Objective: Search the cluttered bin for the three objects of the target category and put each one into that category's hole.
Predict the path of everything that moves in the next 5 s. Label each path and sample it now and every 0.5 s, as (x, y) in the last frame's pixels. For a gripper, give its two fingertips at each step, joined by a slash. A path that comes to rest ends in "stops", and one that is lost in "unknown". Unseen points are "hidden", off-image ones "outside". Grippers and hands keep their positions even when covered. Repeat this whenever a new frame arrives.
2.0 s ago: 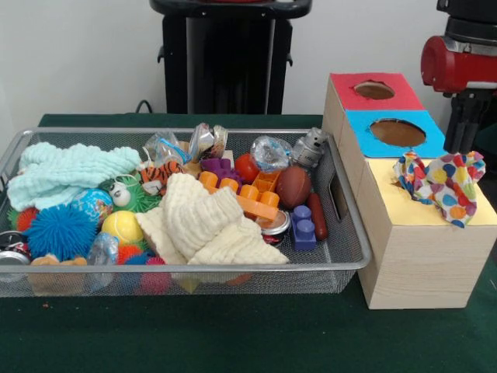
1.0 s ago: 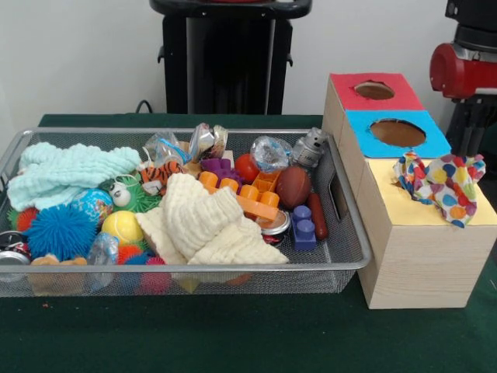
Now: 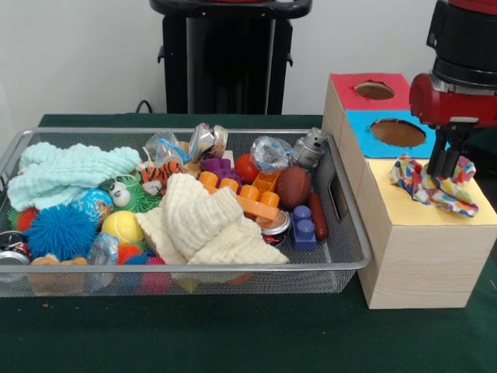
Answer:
gripper: (437, 177)/(437, 177) (422, 193)/(422, 193) (415, 200)/(415, 200) (417, 201)/(417, 201) (418, 202)/(418, 202) (419, 202)/(419, 202) (418, 202)/(418, 202) (418, 201)/(418, 201) (412, 196)/(412, 196) (411, 214)/(411, 214) (414, 246)/(414, 246)

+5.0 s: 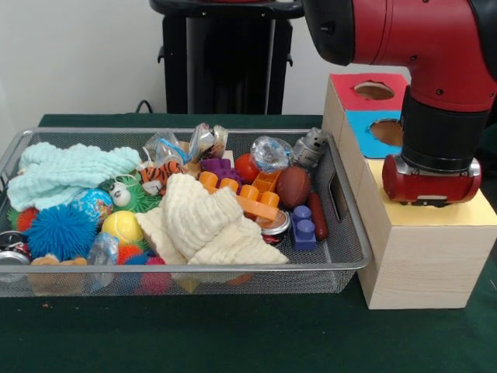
gripper: (414, 246)/(414, 246) (416, 242)/(416, 242) (429, 216)/(429, 216) (435, 198)/(435, 198) (435, 186)/(435, 186) (424, 163)/(424, 163) (402, 160)/(402, 160) (390, 166)/(390, 166) (395, 167)/(395, 167) (422, 178)/(422, 178) (424, 190)/(424, 190)

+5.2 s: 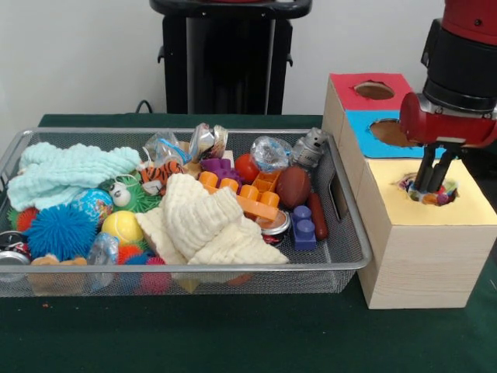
colorful polka-dot cloth: (429, 192) (426, 198) (421, 200) stops
gripper: (423, 192)/(423, 192) (419, 184)/(419, 184) (406, 213)/(406, 213) (409, 216)/(409, 216) (431, 180)/(431, 180) (483, 161)/(483, 161) (492, 119)/(492, 119) (397, 17)/(397, 17) outside outside outside

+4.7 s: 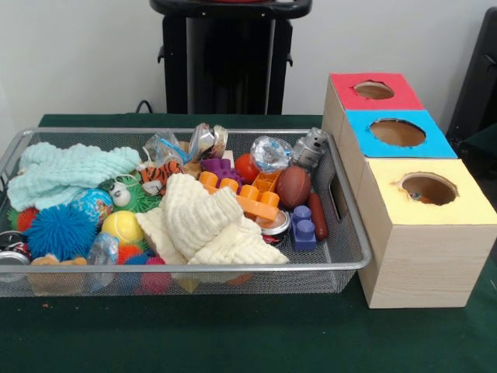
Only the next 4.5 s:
gripper: outside (237, 4)/outside (231, 20)/(189, 16) (230, 51)/(189, 49) (222, 72)/(181, 71) (184, 96)/(145, 96) (163, 128)/(128, 130) (159, 138)/(126, 141) (160, 149)/(129, 153) (150, 156)/(119, 161)

